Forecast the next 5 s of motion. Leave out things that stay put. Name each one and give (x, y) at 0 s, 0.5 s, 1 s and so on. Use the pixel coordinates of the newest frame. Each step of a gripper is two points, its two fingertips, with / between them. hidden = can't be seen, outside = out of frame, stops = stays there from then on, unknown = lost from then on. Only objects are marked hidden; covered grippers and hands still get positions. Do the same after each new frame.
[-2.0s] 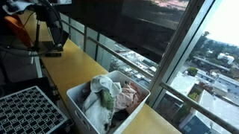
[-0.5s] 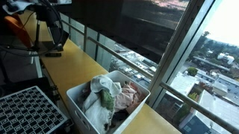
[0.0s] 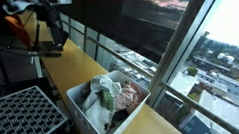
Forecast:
green cloth: (107, 99) (107, 99) (107, 99) (107, 100) (107, 101) (108, 104) stops
gripper: (61, 51)/(58, 44) (76, 47)/(73, 40) (108, 55)/(104, 48) (110, 79)/(110, 70) (102, 93)/(105, 83) (101, 100)/(105, 91) (110, 92)/(111, 88) (113, 80)/(113, 78) (105, 81)/(107, 74) (95, 95)/(99, 85) (95, 96)/(97, 92)

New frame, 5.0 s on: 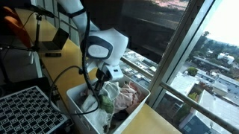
white towel: (105, 90) (109, 90) (113, 67) (103, 49) (83, 35) (80, 42) (82, 56) (82, 70) (82, 78) stops
green cloth: (107, 104) (113, 97) (122, 58) (113, 34) (91, 20) (86, 29) hidden hidden hidden hidden hidden
red plush toy with tag: (91, 92) (101, 87) (109, 51) (100, 29) (79, 17) (76, 26) (77, 46) (75, 69) (75, 83) stops
gripper: (95, 96)/(97, 92) (105, 88)/(106, 86) (123, 51)/(123, 49) (102, 9)/(103, 7) (81, 2)/(81, 1) (80, 24)/(81, 23) (82, 35)/(83, 32) (84, 35)/(85, 29) (105, 51)/(106, 44) (112, 83)/(114, 73) (110, 104)/(112, 94)

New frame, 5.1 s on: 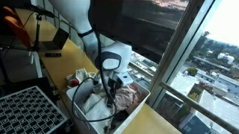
light grey towel: (99, 110) (98, 110) (101, 107) (105, 96) (113, 67) (106, 42) (84, 21) (63, 7) (68, 9) (80, 20) (77, 34)
pale pink garment: (127, 98) (127, 99) (129, 97) (133, 85) (140, 57) (134, 32) (115, 10) (96, 1) (97, 2) (102, 10) (98, 26)
navy blue garment: (119, 116) (119, 116) (120, 114) (123, 104) (126, 83) (119, 63) (101, 43) (81, 26) (82, 25) (92, 36) (89, 48)
gripper: (109, 106)/(112, 96) (108, 105)/(111, 98) (112, 100)/(113, 98) (124, 82)/(125, 80) (135, 42)/(135, 40) outside outside outside outside outside outside

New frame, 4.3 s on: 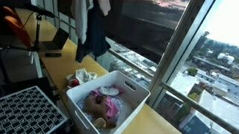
light grey towel: (81, 13) (78, 27) (76, 42) (74, 56) (75, 63) (74, 75) stops
pale pink garment: (104, 3) (100, 19) (96, 34) (92, 49) (92, 59) (95, 70) (95, 71) (95, 71) hidden hidden hidden
navy blue garment: (93, 30) (90, 42) (87, 55) (84, 67) (85, 71) (86, 74) (86, 74) (86, 74) (86, 74) (86, 74) hidden
gripper: outside outside (89, 5)/(89, 4) (82, 27)/(82, 26) (85, 35)/(85, 34) (89, 41)/(88, 37) (101, 49)/(101, 43) (107, 75)/(110, 68) (96, 98)/(102, 89) (90, 111)/(97, 101) (91, 118)/(97, 108)

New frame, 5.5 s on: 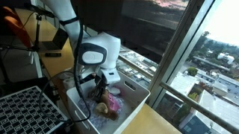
brown plush animal: (103, 105) (112, 69) (119, 33) hidden hidden (94, 32) (90, 61) (89, 67) (89, 68) stops
blue checkered shirt: (99, 111) (103, 95) (105, 74) (105, 82) (104, 86) stops
bright pink cloth: (112, 100) (118, 93) (127, 85) (126, 87) stops
gripper: (98, 102)/(99, 99) (108, 67)/(109, 66) (113, 27)/(113, 26) outside outside (91, 27)/(91, 27) (86, 61)/(86, 60) (93, 67)/(93, 63) (103, 51)/(101, 44) (122, 64)/(118, 54) (116, 82)/(113, 71)

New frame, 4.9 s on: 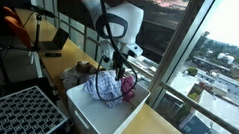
brown plush animal: (89, 68) (89, 68) (89, 68) (89, 68) (89, 68) (89, 68) (88, 68) (84, 68) (76, 67) (67, 67) (58, 67)
blue checkered shirt: (104, 86) (103, 88) (102, 89) (102, 89) (102, 89) (104, 86) (108, 76) (98, 62) (87, 56) (80, 55) (72, 54)
bright pink cloth: (126, 88) (126, 89) (126, 91) (125, 92) (125, 93) (123, 92) (120, 91) (117, 92) (116, 93) stops
gripper: (117, 80)/(114, 70) (113, 92)/(111, 81) (113, 98)/(111, 87) (110, 103)/(109, 94) (112, 102)/(111, 99) (117, 92)/(117, 91) (119, 68)/(119, 67) (104, 38)/(104, 38) (78, 17)/(78, 17) (64, 22)/(64, 21) (77, 32)/(77, 32)

